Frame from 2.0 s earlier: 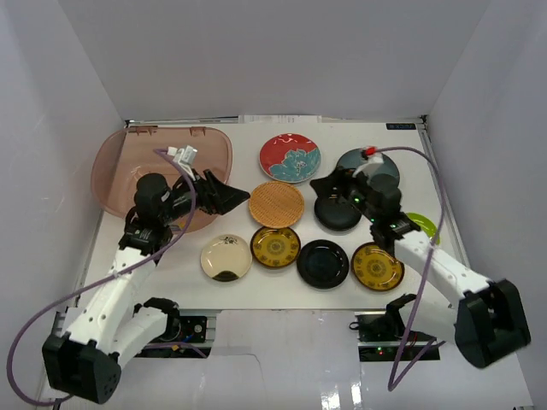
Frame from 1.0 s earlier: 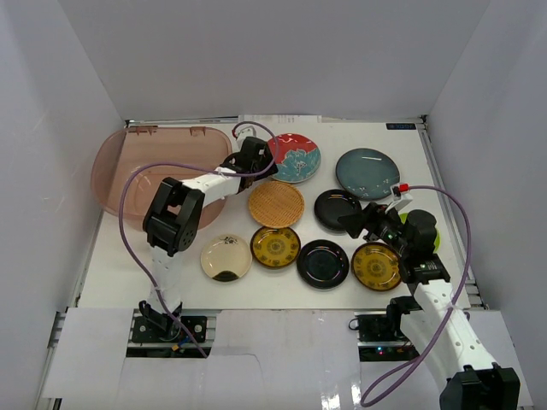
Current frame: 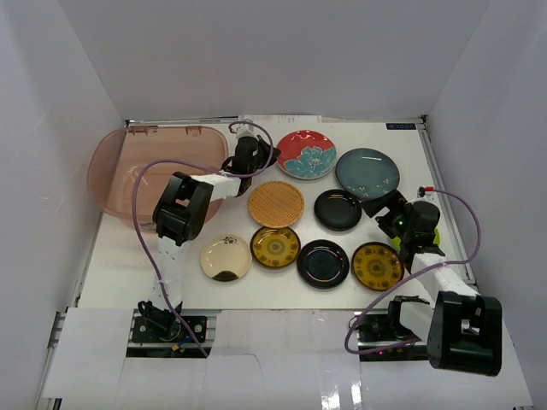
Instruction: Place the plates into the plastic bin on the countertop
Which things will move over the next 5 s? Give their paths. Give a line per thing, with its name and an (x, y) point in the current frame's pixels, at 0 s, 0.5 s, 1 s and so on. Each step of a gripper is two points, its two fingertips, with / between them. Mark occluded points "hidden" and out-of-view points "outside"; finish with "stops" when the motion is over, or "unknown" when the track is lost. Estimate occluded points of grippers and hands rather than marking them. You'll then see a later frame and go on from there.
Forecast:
translucent pink plastic bin: (158, 177) (156, 177) (156, 177) (155, 177) (145, 173) (136, 173) (143, 180) stops
red plate with teal flower: (306, 155) (307, 155) (307, 155) (307, 155) (300, 156) (282, 140) (275, 145) (186, 135) (166, 184) (171, 194) (169, 196)
large dark teal plate: (368, 173) (368, 173) (368, 173) (368, 173) (367, 173) (364, 169) (362, 166) (341, 165) (303, 186) (255, 184) (207, 164)
robot's left gripper: (278, 151)/(278, 151) (272, 161)/(285, 153) (274, 162)/(284, 156) (283, 153)/(283, 153) (276, 151)/(276, 151) (246, 111)/(246, 111) (255, 140)/(255, 140) (137, 133)/(137, 133) (139, 187)/(139, 187) (137, 195)/(151, 173) (140, 141)/(158, 129)
robot's right gripper: (362, 202)/(376, 216) (373, 195)/(387, 209) (374, 196)/(387, 210) (374, 187)/(385, 202) (379, 177)/(385, 191) (380, 182)/(380, 182) (383, 179)/(383, 179) (366, 170)/(367, 170) (336, 189)/(336, 189) (288, 180)/(288, 180) (234, 159)/(235, 159)

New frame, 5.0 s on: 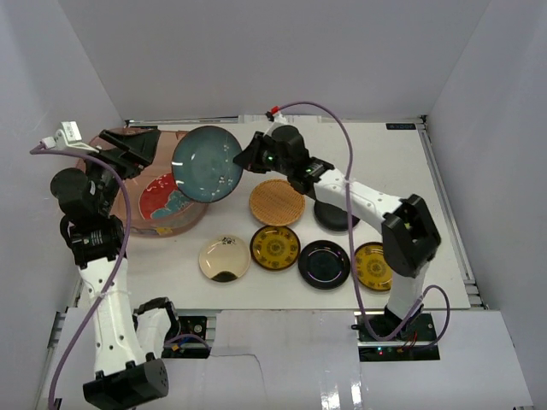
translucent pink plastic bin: (143, 182) (143, 182) (143, 182) (143, 182) (149, 181) (154, 180) stops
large dark teal plate: (208, 164) (167, 166) (168, 196) (168, 196) (173, 195) (179, 193) stops
orange woven plate: (277, 202) (277, 202) (277, 202) (277, 202) (277, 202) (277, 202) (277, 202) (278, 202) (278, 202) (280, 197) (261, 155)
robot's left gripper: (140, 141)/(158, 129) (174, 143)/(189, 142) (176, 146)/(191, 144) (182, 158)/(196, 155) (191, 170)/(205, 168) (204, 188)/(218, 186) (251, 217)/(268, 217) (246, 217)/(264, 210) (251, 215)/(260, 210) (258, 198)/(261, 197) (235, 137)/(237, 136)
robot's right gripper: (234, 159)/(235, 159) (191, 159)/(191, 159) (185, 162)/(196, 161) (205, 161)/(226, 155) (203, 176)/(219, 171) (218, 147)/(232, 147) (307, 168)/(309, 168) (331, 220)/(333, 219) (330, 231)/(333, 231) (326, 243)/(331, 242) (306, 259)/(312, 256)

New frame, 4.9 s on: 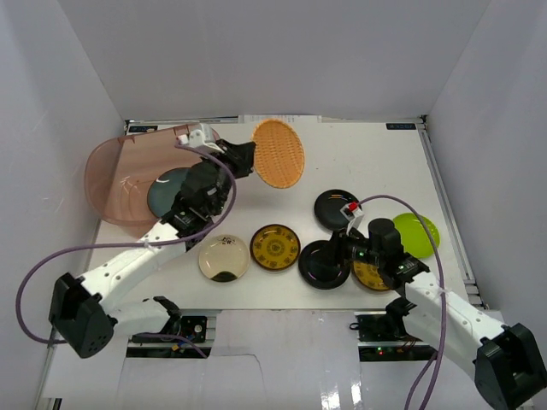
orange woven plate: (278, 153) (171, 166) (171, 197) (182, 189) stops
cream plate with dark patch: (226, 258) (226, 258) (226, 258) (221, 263) (233, 215) (228, 143) (180, 175) (176, 190) stops
yellow patterned plate: (275, 247) (275, 247) (275, 247) (275, 247) (275, 247) (275, 247) (275, 247) (275, 247) (275, 247) (278, 246) (254, 213)
glossy black plate: (338, 210) (338, 210) (338, 210) (338, 210) (338, 210) (338, 210) (338, 210) (338, 210) (338, 210) (337, 210) (330, 196)
robot's left gripper: (249, 142)/(251, 142) (142, 154)/(143, 153) (143, 196)/(147, 188) (153, 194)/(166, 174) (194, 211)/(206, 207) (207, 244)/(217, 239) (208, 247)/(219, 239) (241, 262)/(260, 259) (245, 254)/(262, 250) (256, 243)/(258, 242) (252, 209)/(252, 209)
robot's right gripper: (310, 256)/(316, 253) (262, 237)/(273, 231) (233, 238)/(242, 231) (232, 245)/(233, 244) (267, 192)/(267, 192) (246, 128)/(246, 128) (194, 158)/(203, 156) (260, 166)/(265, 164) (369, 216)/(379, 222) (351, 214)/(359, 219) (353, 205)/(353, 205)

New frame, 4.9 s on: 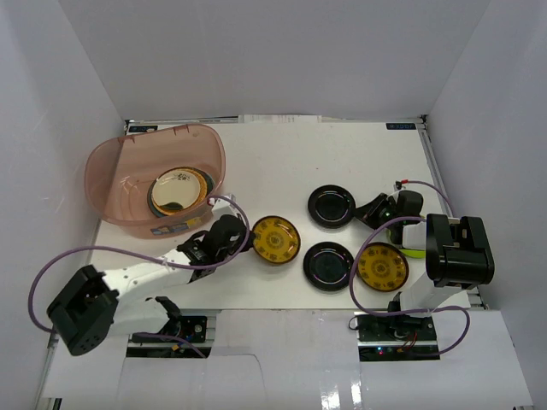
yellow patterned plate: (276, 239) (202, 150) (187, 177) (177, 192) (176, 191) hidden hidden hidden hidden hidden hidden
glossy black plate: (332, 206) (327, 170) (247, 165) (193, 165) (180, 181) (177, 187) stops
glossy black plate: (329, 266) (329, 266) (329, 266) (329, 266) (329, 266) (329, 266) (329, 266) (329, 266) (322, 267) (299, 247) (281, 227)
yellow patterned plate: (382, 266) (382, 266) (382, 266) (382, 266) (382, 266) (382, 266) (382, 266) (382, 266) (382, 265) (368, 267) (358, 269)
robot's left gripper: (253, 234)/(253, 234) (184, 155)/(184, 155) (156, 181)/(156, 181) (140, 193)/(158, 175) (161, 174)/(180, 165) (239, 206)/(253, 207) (281, 251)/(301, 256) (295, 261)/(310, 266) (302, 256)/(302, 256) (284, 244)/(284, 244) (256, 212)/(256, 212)
robot's right gripper: (352, 211)/(352, 211) (353, 178)/(353, 178) (275, 145)/(275, 145) (220, 163)/(220, 163) (186, 169)/(195, 167) (274, 173)/(276, 172) (380, 226)/(397, 238) (392, 253)/(407, 273) (388, 253)/(405, 277) (359, 238)/(370, 254) (340, 222)/(357, 232)

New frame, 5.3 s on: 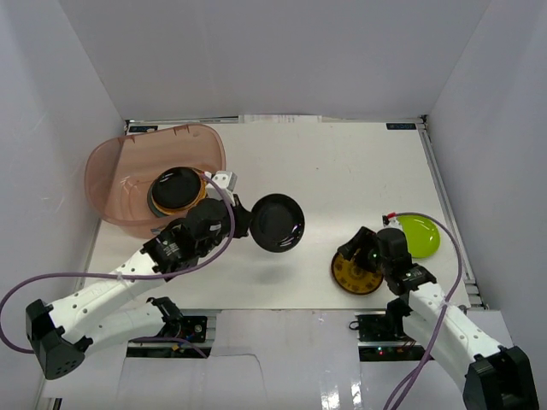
glossy black plate: (277, 223) (253, 196) (214, 170) (173, 162) (173, 186) (176, 188) (176, 188) hidden hidden hidden hidden
yellow patterned plate: (357, 270) (322, 242) (315, 234) (313, 232) (301, 218) (237, 169) (181, 169) (177, 188) stops
lime green plate: (414, 235) (414, 235) (414, 235) (414, 235) (414, 235) (414, 235) (414, 235) (414, 235) (414, 235) (403, 227) (360, 198)
robot's left gripper: (251, 213)/(251, 213) (225, 190)/(225, 190) (200, 157)/(200, 157) (149, 170)/(150, 170) (151, 194)/(153, 192) (152, 180)/(169, 162) (191, 172)/(206, 179) (218, 203)/(228, 213) (244, 242)/(248, 259) (243, 244)/(248, 264) (233, 221)/(245, 239)
robot's right gripper: (339, 250)/(353, 257) (290, 223)/(303, 226) (323, 220)/(338, 222) (332, 237)/(338, 239) (332, 222)/(332, 222) (259, 158)/(259, 158) (197, 162)/(200, 161) (219, 160)/(238, 158) (406, 227)/(420, 249) (418, 244)/(421, 253) (389, 203)/(389, 203)

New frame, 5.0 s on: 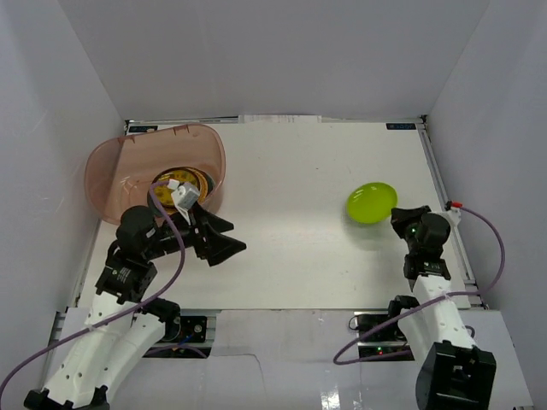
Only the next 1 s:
lime green plate: (372, 202) (243, 154) (174, 173)
robot's left gripper: (234, 225)/(246, 243) (192, 180)/(214, 195) (182, 178)/(207, 186)
robot's right gripper: (393, 209)/(393, 209) (265, 140)/(265, 140) (185, 152)/(192, 152)

